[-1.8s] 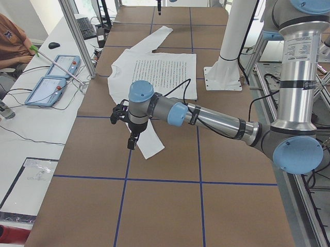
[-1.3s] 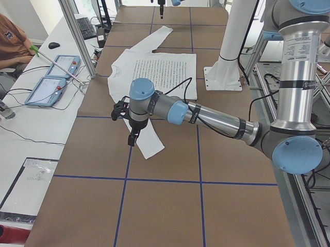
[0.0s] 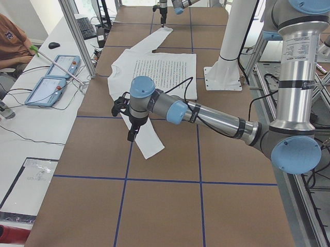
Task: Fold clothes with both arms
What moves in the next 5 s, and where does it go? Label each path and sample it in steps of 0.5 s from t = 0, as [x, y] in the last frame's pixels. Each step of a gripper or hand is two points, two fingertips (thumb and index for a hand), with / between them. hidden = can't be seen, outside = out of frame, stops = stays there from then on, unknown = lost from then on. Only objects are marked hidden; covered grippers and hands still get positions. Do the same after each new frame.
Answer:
robot's right gripper: [163, 28]/[165, 24] [163, 28]/[164, 25] [162, 28]/[164, 27] [162, 28]/[162, 28] [160, 27]/[160, 27] [148, 30]/[149, 30] [137, 36]/[137, 36] [144, 58]/[144, 58] [144, 74]/[144, 74] [144, 77]/[144, 77] [144, 81]/[146, 79]

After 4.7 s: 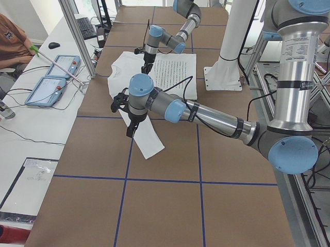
robot's left gripper: [132, 135]/[140, 120] [135, 136]/[143, 122] [138, 146]/[143, 132] [140, 158]/[144, 146] [145, 159]/[148, 149] [144, 160]/[147, 151] [144, 159]/[147, 151] [145, 159]/[147, 154] [146, 155]/[146, 155] [145, 151]/[145, 151] [144, 132]/[144, 132]
robot's right gripper: [144, 79]/[145, 79] [144, 80]/[147, 79] [143, 64]/[148, 62] [142, 41]/[147, 40] [144, 37]/[148, 35] [144, 37]/[149, 35] [144, 37]/[149, 35] [144, 36]/[149, 35] [144, 36]/[149, 34] [144, 35]/[149, 34] [145, 33]/[150, 32]

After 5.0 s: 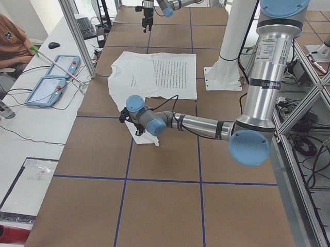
white long-sleeve shirt: [147, 84] [148, 82] [149, 80] [151, 77] stops
hand on the left: [32, 56]/[34, 59] [32, 56]/[34, 59] [32, 56]/[34, 59] [32, 56]/[34, 59] [32, 56]/[34, 59] [32, 56]/[34, 59] [32, 56]/[34, 59] [32, 55]/[33, 58] [26, 46]/[29, 50] [21, 38]/[25, 41] [22, 38]/[26, 41]
robot's left gripper: [144, 131]/[144, 131] [147, 101]/[147, 101] [147, 74]/[147, 74] [149, 54]/[149, 54] [156, 47]/[156, 47] [160, 46]/[160, 46] [159, 45]/[159, 45] [159, 45]/[158, 41] [159, 45]/[158, 36] [160, 54]/[160, 45] [162, 60]/[163, 51]
robot's right gripper: [145, 33]/[150, 32] [145, 31]/[150, 30] [147, 25]/[152, 24] [152, 19]/[155, 18] [153, 19]/[156, 17] [153, 18]/[156, 17] [153, 18]/[156, 17] [153, 18]/[156, 17] [154, 21]/[158, 20] [163, 34]/[168, 33] [178, 46]/[184, 44]

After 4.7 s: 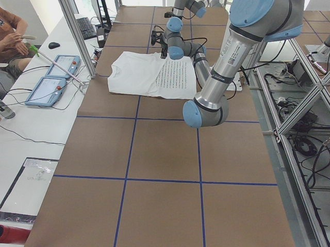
hand on the left: [19, 33]/[23, 37] [25, 41]/[28, 44] [32, 49]/[33, 52] [35, 54]/[36, 56] [35, 54]/[35, 57] [34, 54]/[34, 57] [28, 52]/[29, 55] [21, 50]/[23, 53] [26, 55]/[27, 59] [28, 58]/[29, 62] [25, 57]/[27, 61]
hand on the right: [21, 52]/[26, 55] outside outside outside outside outside outside [37, 47]/[39, 49] outside outside [44, 34]/[48, 35]
robot's left gripper: [161, 58]/[162, 49] [163, 61]/[164, 51] [163, 63]/[164, 53] [163, 63]/[164, 53] [163, 63]/[164, 53] [162, 64]/[163, 53] [162, 68]/[163, 58] [182, 89]/[180, 80] [199, 95]/[196, 89] [199, 98]/[196, 92] [198, 100]/[196, 95]
robot's right gripper: [171, 40]/[176, 38] [184, 49]/[190, 47] [189, 53]/[196, 51] [191, 55]/[197, 52] [193, 56]/[198, 53] [195, 56]/[196, 55] [196, 55]/[197, 55] stops

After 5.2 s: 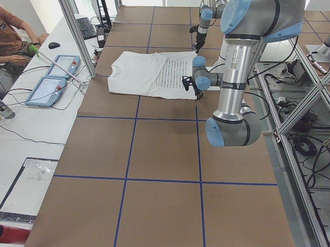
white long-sleeve shirt: [152, 75] [156, 76] [160, 76] [164, 77] [159, 77] [154, 78] [149, 78] [146, 78] [142, 78] stops
robot's left gripper: [198, 100]/[196, 95] [197, 97]/[197, 97] [204, 91]/[204, 91] [214, 86]/[214, 86] [200, 80]/[200, 80] [175, 78]/[175, 78] [153, 79]/[153, 79] [134, 85]/[134, 85] [122, 88]/[122, 88] [120, 94]/[120, 94] [120, 96]/[120, 93]
robot's right gripper: [197, 53]/[197, 53] [197, 53]/[197, 53] [200, 54]/[200, 53] [203, 53]/[203, 53] [193, 49]/[193, 49] [171, 46]/[171, 46] [151, 42]/[151, 42] [137, 46]/[137, 46] [132, 51]/[132, 51] stops

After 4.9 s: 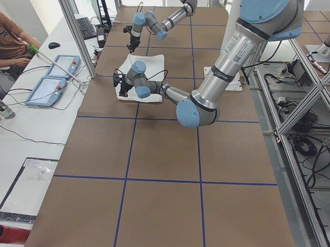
white long-sleeve shirt: [141, 79] [141, 79] [141, 79] [141, 79] [141, 79] [144, 76] [148, 72] [164, 67] [170, 65] [173, 65] [175, 64]
robot's left gripper: [120, 95]/[120, 94] [120, 97]/[120, 91] [120, 96]/[120, 89] [120, 96]/[120, 89] [120, 96]/[120, 89] [120, 96]/[120, 89] [122, 92]/[122, 85] [138, 85]/[138, 77] [162, 82]/[160, 70] [177, 85]/[173, 75] [177, 89]/[174, 81]
robot's right gripper: [132, 53]/[132, 52] [130, 53]/[136, 50] [149, 53]/[156, 51] [158, 56]/[165, 54] [160, 57]/[165, 56] [162, 57]/[163, 57] [169, 52]/[170, 52] [191, 49]/[191, 49] [206, 48]/[207, 48] [185, 46]/[191, 44] [167, 45]/[174, 43]

